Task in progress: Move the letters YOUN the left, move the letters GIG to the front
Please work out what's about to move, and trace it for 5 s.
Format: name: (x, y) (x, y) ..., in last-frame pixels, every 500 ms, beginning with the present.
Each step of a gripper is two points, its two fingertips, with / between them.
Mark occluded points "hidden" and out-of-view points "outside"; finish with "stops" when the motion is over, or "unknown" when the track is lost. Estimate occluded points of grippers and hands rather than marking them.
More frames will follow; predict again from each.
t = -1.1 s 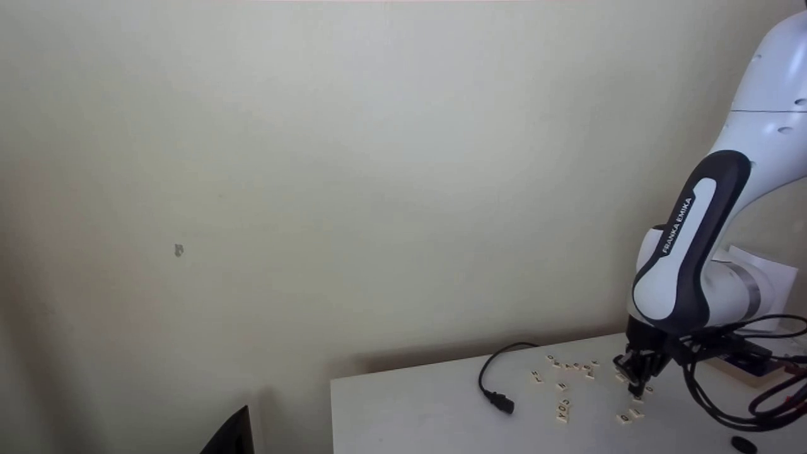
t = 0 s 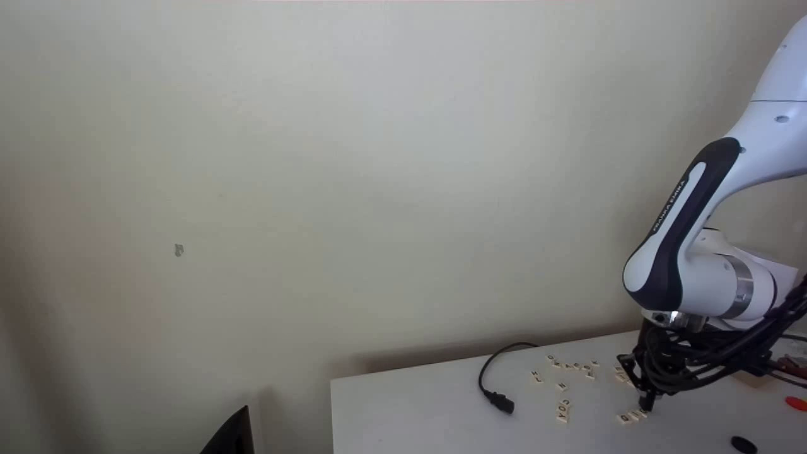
gripper: (645, 407)/(645, 407) (645, 408)/(644, 408) (640, 409)/(639, 409) (636, 410)/(636, 409) (636, 407)/(636, 407) (633, 400)/(633, 400) (630, 398)/(629, 398) (623, 400)/(622, 400) (623, 398)/(613, 400) (630, 390)/(605, 398) (635, 386)/(606, 397)

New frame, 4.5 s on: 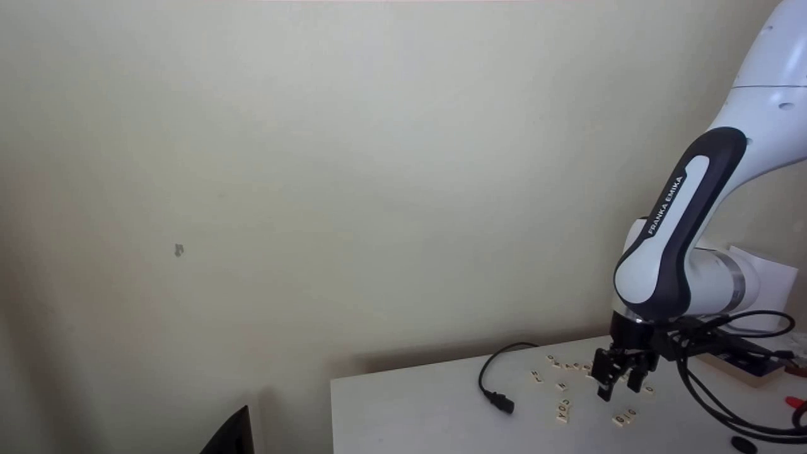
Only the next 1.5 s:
gripper: (631, 389)/(604, 398) (635, 386)/(606, 397) (642, 380)/(612, 392) (648, 377)/(618, 389)

